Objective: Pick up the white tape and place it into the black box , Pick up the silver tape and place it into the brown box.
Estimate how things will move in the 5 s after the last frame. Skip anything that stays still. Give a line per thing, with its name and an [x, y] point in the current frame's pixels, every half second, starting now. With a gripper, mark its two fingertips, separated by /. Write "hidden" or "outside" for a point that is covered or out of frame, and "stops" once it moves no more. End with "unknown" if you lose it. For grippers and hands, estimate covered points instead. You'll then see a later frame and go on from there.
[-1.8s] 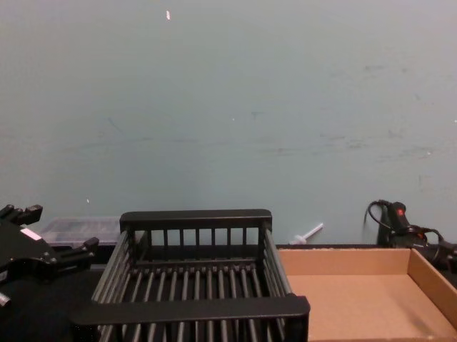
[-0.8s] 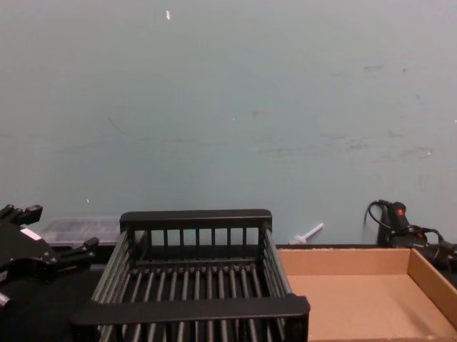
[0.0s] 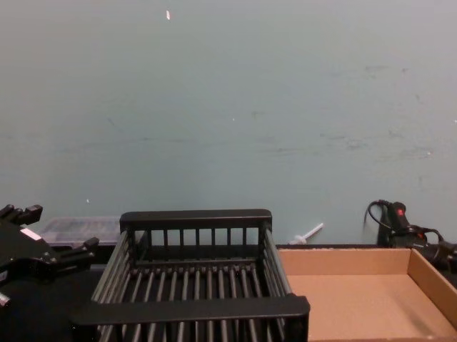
robot's right gripper: [444, 241]/outside [445, 243]/outside [448, 255]/outside [439, 301]/outside outside outside outside outside outside outside outside

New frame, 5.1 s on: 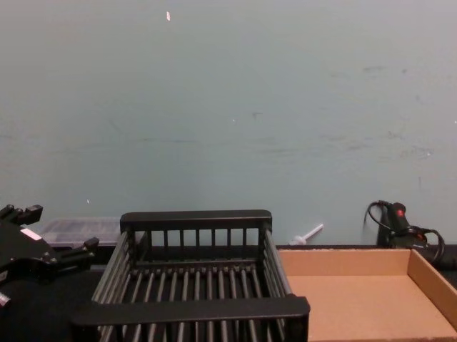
silver tape roll: hidden hidden hidden [433, 288] [422, 265] [398, 246] [378, 260] [375, 281] [372, 301] stops
robot's right gripper: outside outside outside [449, 286]/outside [432, 235]/[441, 233] [403, 224]/[411, 222] [382, 245]/[390, 244] [380, 250]/[388, 248] [367, 252]/[397, 245] [359, 254]/[405, 243] [359, 254]/[406, 243]

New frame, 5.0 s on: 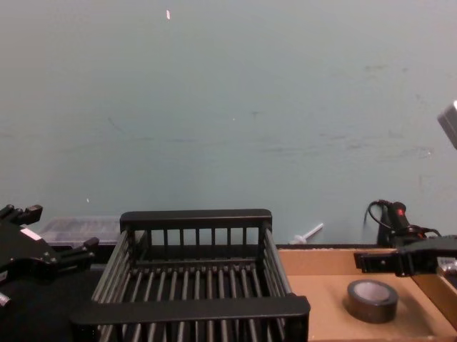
robot's right gripper: [359, 254]/[406, 243] [363, 249]/[408, 233] [384, 278]/[425, 252] outside/[400, 323] outside outside outside outside outside outside outside

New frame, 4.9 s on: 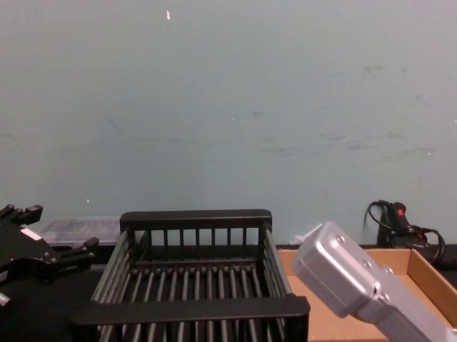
white tape roll: hidden hidden hidden hidden hidden hidden [242, 245] [232, 245] [217, 250] [218, 283] [216, 304]
robot's right gripper: outside outside outside outside outside [262, 297]/[267, 292] [266, 231]/[271, 228] [253, 209]/[258, 208] [239, 225]/[245, 224] [239, 229]/[245, 227] [226, 232]/[252, 223]

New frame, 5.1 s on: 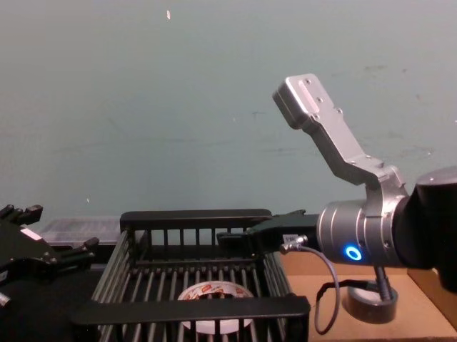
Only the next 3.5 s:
robot's right gripper: [224, 233]/[254, 223] [216, 236]/[262, 220] [230, 219]/[277, 205] [317, 183]/[367, 174] [363, 215]/[416, 201] [367, 232]/[419, 215] stops

